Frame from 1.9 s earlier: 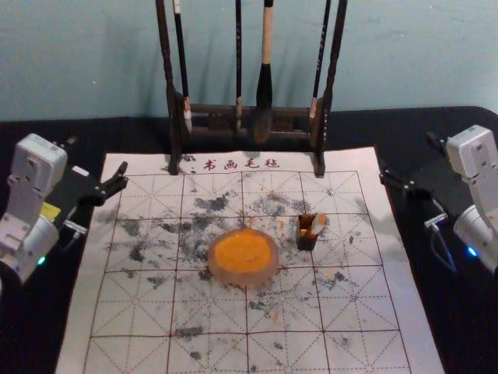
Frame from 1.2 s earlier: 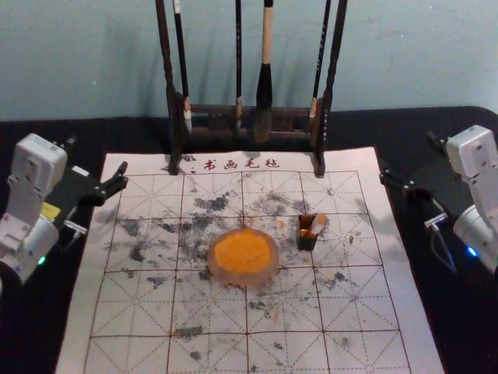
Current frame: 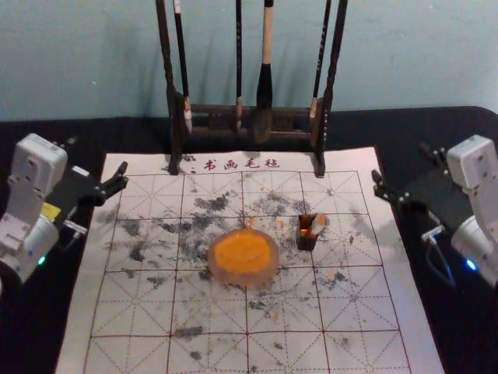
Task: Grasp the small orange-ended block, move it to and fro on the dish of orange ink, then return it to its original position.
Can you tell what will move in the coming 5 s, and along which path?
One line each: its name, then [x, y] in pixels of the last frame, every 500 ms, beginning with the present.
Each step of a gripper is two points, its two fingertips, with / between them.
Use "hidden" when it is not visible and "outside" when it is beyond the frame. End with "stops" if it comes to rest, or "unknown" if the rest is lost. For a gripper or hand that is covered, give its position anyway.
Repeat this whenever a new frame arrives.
small orange-ended block: [314, 228] [314, 228] [314, 228] [314, 228] [314, 228] [314, 228] [315, 228] [316, 229] [315, 226] [309, 214] [296, 189]
robot's right gripper: [376, 170]/[421, 144] [344, 226]/[385, 197] [307, 236]/[348, 209] [297, 223]/[339, 202] [295, 223]/[338, 203] [301, 219]/[331, 205] [312, 215]/[322, 210] [315, 215]/[321, 212] [314, 211]/[320, 208] [308, 203]/[314, 199] [307, 166]/[312, 160]

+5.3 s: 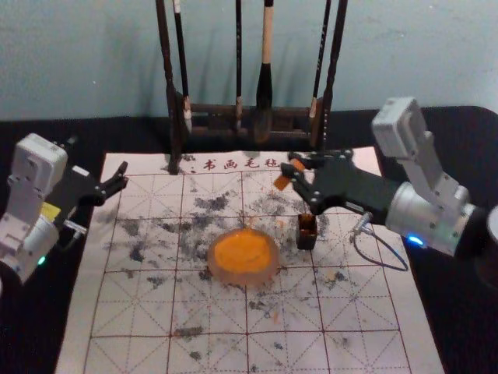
small orange-ended block: [289, 175] [258, 195] [249, 217] [246, 225] [243, 227] [244, 226] [252, 232] [253, 246] [243, 249] [233, 243] [228, 242]
robot's right gripper: [284, 163]/[288, 156] [247, 185]/[250, 178] [240, 207]/[242, 200] [236, 215]/[238, 209] [232, 216]/[234, 210] [234, 213]/[236, 207] [241, 219]/[243, 213] [244, 235]/[245, 229] [231, 238]/[232, 231] [219, 231]/[221, 224] [212, 230]/[214, 224]

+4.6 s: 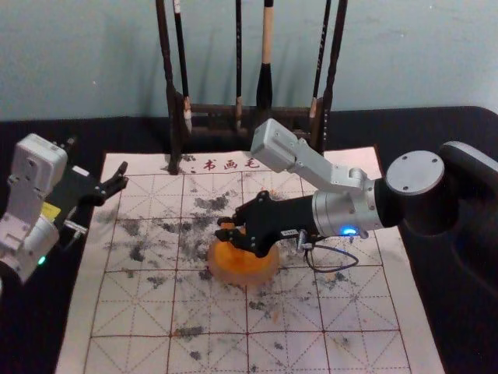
small orange-ended block: [232, 242] [227, 242] [231, 233] [236, 227] [243, 231] [251, 236] [250, 243] [241, 247] [234, 241] [236, 231] [243, 226]
robot's right gripper: [217, 230]/[219, 224] [211, 230]/[213, 223] [213, 221]/[215, 214] [222, 214]/[224, 208] [235, 212]/[237, 206] [241, 220]/[243, 214] [240, 231]/[242, 225] [229, 236]/[231, 230] [216, 229]/[219, 223] [220, 220]/[222, 214] [232, 213]/[235, 207]

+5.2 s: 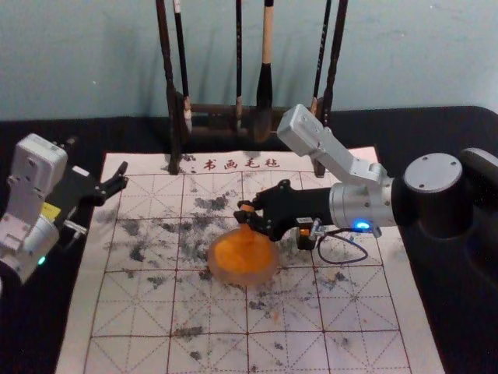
small orange-ended block: [247, 224] [254, 232] [247, 242] [239, 245] [234, 240] [234, 229] [242, 216] [250, 203] [274, 199] [307, 202] [318, 207]
robot's right gripper: [236, 211]/[238, 206] [243, 220]/[245, 214] [239, 229]/[241, 223] [228, 234]/[231, 227] [220, 229]/[222, 223] [222, 219]/[225, 213] [233, 213]/[235, 207] [236, 203]/[239, 198] [276, 157]/[280, 152] [312, 174]/[317, 170] [314, 194]/[319, 190]

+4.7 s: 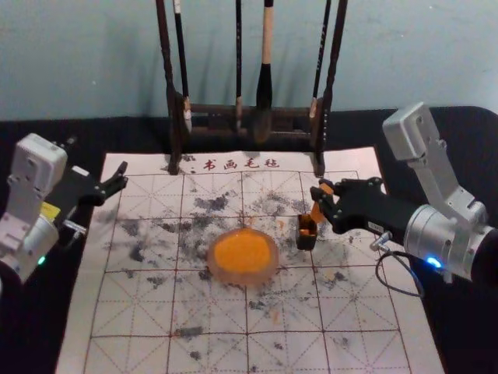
small orange-ended block: [321, 203] [316, 210] [313, 215] [310, 220] [308, 224] stops
robot's right gripper: [315, 187]/[320, 182] [311, 196]/[316, 191] [307, 198]/[312, 194] [304, 206]/[309, 201] [300, 211]/[306, 207] [300, 213]/[305, 209] [294, 217]/[309, 204] [285, 223]/[316, 198] [308, 152]/[353, 129] [344, 179]/[390, 159] [344, 182]/[389, 162]

